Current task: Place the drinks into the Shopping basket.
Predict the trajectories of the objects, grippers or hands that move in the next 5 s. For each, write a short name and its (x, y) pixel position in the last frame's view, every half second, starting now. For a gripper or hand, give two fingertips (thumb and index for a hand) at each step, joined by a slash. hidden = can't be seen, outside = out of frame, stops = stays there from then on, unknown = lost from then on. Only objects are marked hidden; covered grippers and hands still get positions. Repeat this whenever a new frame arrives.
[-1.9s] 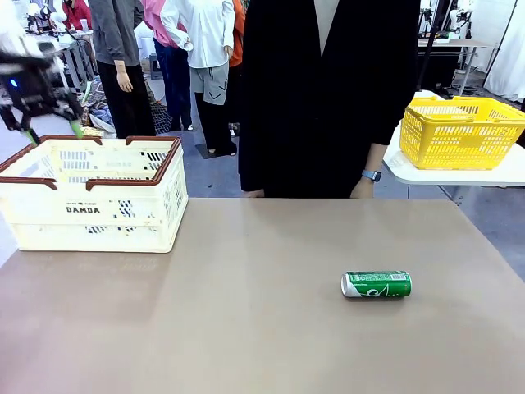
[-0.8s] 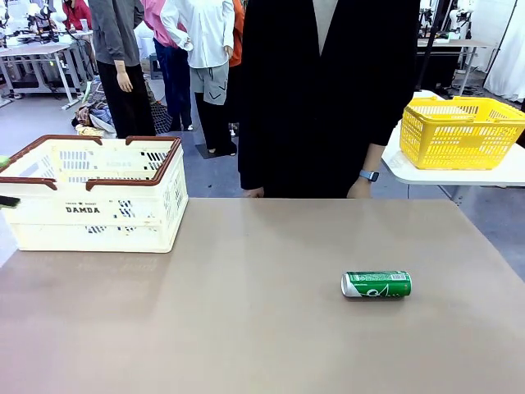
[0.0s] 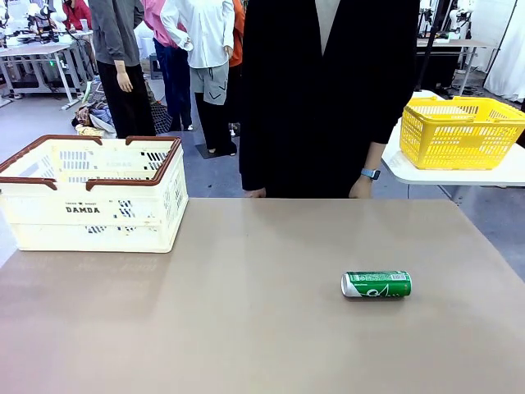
robot's right gripper: outside outside outside (479, 255)/(455, 257) (445, 240)/(422, 257) (421, 248)/(392, 255) (398, 247)/(370, 259) (382, 257)/(390, 285) (382, 264)/(406, 295) (373, 251)/(391, 283) (368, 270)/(381, 301)

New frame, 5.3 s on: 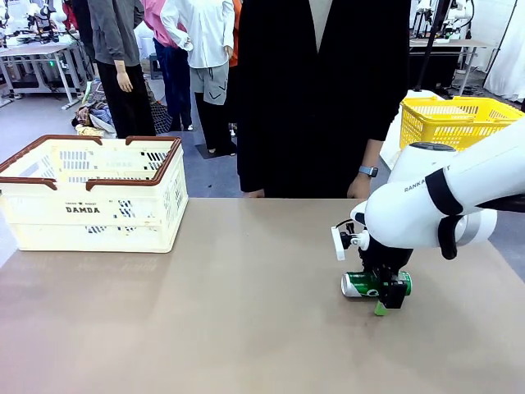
green drink can: (377, 284) (377, 283) (381, 286) (393, 257) (395, 254) (326, 261) (230, 268) (211, 275) (213, 278) (212, 283) (212, 289)
robot's right gripper: (366, 282)/(379, 313) (368, 280)/(376, 303) (372, 295)/(376, 309) (382, 274)/(383, 287) (385, 266)/(384, 280) (352, 264)/(347, 278) (223, 282)/(208, 292) (215, 282)/(201, 290) (216, 287)/(202, 296) (220, 294)/(205, 302) (224, 283)/(197, 299)

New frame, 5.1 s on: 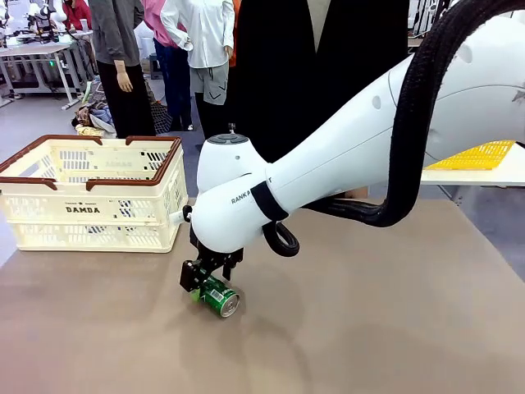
robot's left gripper: outside outside outside outside outside outside (14, 155)/(21, 193) (176, 195)/(142, 207) (205, 248)/(166, 246) (200, 240)/(161, 238) (214, 275)/(171, 274)
robot's right gripper: (226, 281)/(196, 298) (223, 267)/(190, 282) (278, 221)/(247, 220) (469, 234)/(482, 203) outside stops

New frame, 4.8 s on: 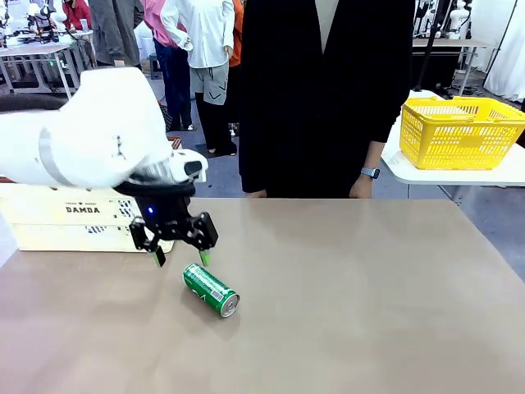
green drink can: (212, 290) (212, 290) (212, 290) (212, 290) (212, 290) (212, 290) (212, 290) (212, 290) (211, 293) (215, 274) (203, 212)
robot's left gripper: (206, 263)/(165, 263) (218, 276)/(175, 274) (216, 275)/(173, 274) (217, 257)/(180, 278) (228, 256)/(195, 280) (225, 264)/(191, 287) (221, 279)/(187, 302) (223, 285)/(191, 306) (219, 291)/(199, 304) (221, 288)/(201, 301) (223, 196)/(195, 204)

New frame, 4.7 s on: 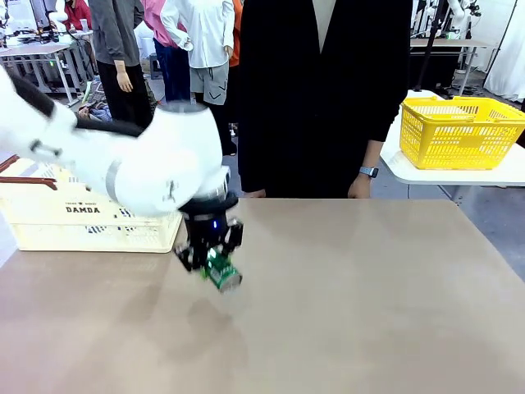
green drink can: (217, 265) (193, 176) (194, 176) (137, 134) (134, 141) (134, 160) (132, 179) (131, 190) (131, 200) (131, 205) (131, 205)
robot's left gripper: (228, 260)/(205, 272) (212, 179)/(183, 188) (219, 189)/(190, 197) (153, 132)/(129, 135) (151, 146)/(131, 148) (149, 168)/(128, 168) (148, 190)/(128, 191) (146, 191)/(126, 192) (151, 189)/(119, 190) (152, 178)/(118, 180) (154, 103)/(121, 121)

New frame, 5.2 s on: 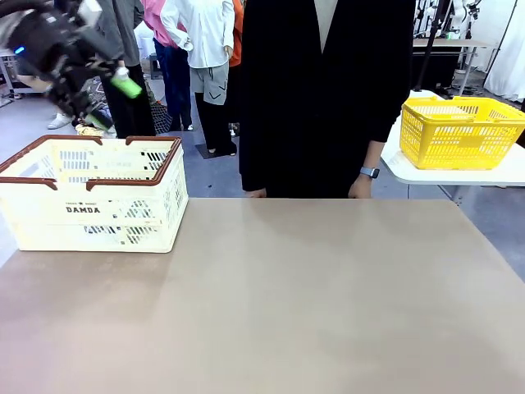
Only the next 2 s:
hand on the left: (263, 204)/(258, 213) (264, 204)/(258, 213) (269, 205)/(263, 213) (275, 202)/(270, 210) (274, 198)/(268, 205)
hand on the right: (348, 203)/(354, 213) (350, 204)/(356, 214) (355, 204)/(360, 215) stops
robot's left gripper: (131, 99)/(110, 128) outside outside outside outside

